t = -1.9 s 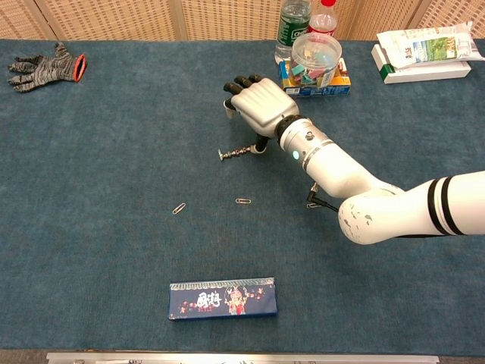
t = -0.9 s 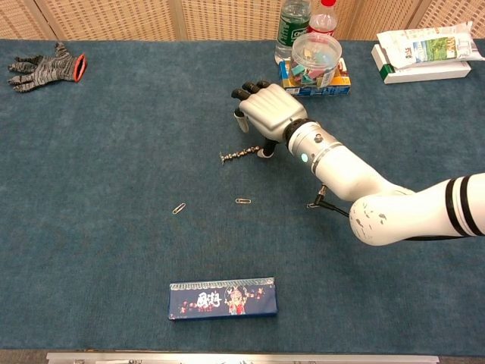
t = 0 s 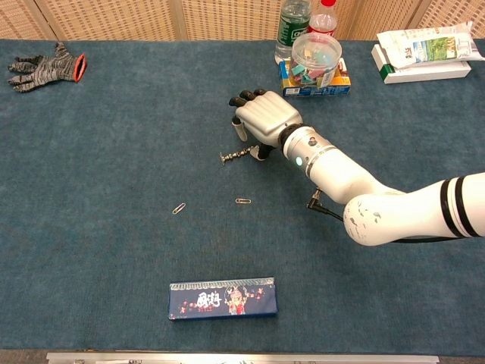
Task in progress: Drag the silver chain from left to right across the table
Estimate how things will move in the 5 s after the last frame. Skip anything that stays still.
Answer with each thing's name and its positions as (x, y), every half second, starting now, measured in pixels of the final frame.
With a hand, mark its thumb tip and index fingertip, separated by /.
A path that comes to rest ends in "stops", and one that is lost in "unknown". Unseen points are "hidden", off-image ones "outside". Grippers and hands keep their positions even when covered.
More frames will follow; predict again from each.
silver bead chain: (239, 154) (239, 154) (239, 154) (239, 154) (239, 154) (239, 154) (239, 151) (244, 149) (254, 157) (261, 180) (261, 183)
white five-fingered robot hand: (252, 152)/(245, 140) (254, 152)/(248, 142) (255, 152)/(250, 144) (255, 153)/(249, 146) (254, 153)/(249, 146) (253, 152)/(249, 145) (252, 147)/(248, 141) (257, 144)/(252, 138) (268, 151)/(263, 145) (274, 174)/(270, 168) (273, 177)/(269, 171)

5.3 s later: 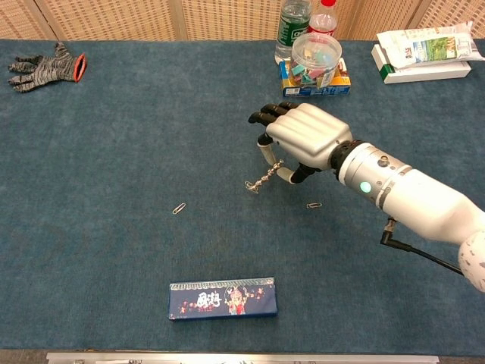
silver bead chain: (266, 177) (308, 174) (333, 186) (339, 192) (341, 193) (343, 192) (365, 186) (397, 185) (417, 188) (416, 199) (413, 193)
metal paper clip: (251, 187) (291, 185) (315, 194) (322, 201) (323, 201) (326, 201) (346, 194) (376, 192) (394, 195) (394, 204) (392, 199)
metal paper clip: (314, 206) (314, 206) (314, 206) (314, 206) (314, 206) (321, 204) (346, 195) (376, 194) (395, 196) (395, 206) (392, 201)
white five-fingered robot hand: (279, 171)/(274, 165) (322, 168)/(316, 162) (347, 182)/(342, 175) (353, 189)/(348, 181) (354, 190)/(349, 182) (356, 188)/(351, 181) (379, 182)/(374, 175) (412, 183)/(408, 175) (432, 187)/(428, 179) (431, 197)/(427, 188) (427, 193)/(424, 184)

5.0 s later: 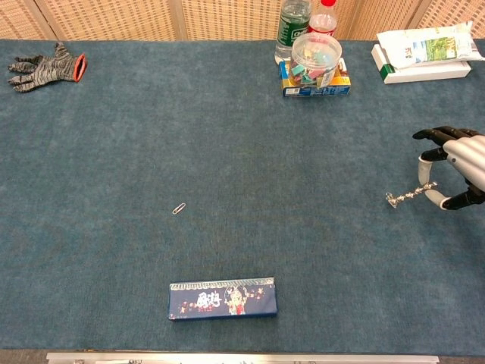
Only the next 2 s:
silver bead chain: (413, 193) (394, 142) (352, 163) stops
metal paper clip: (392, 199) (371, 148) (365, 176) stops
metal paper clip: (392, 201) (372, 149) (365, 177) stops
metal paper clip: (391, 199) (371, 147) (419, 205) stops
white five-fingered robot hand: (427, 193)/(424, 184) (410, 140)/(407, 131) (391, 121)/(378, 53) outside outside

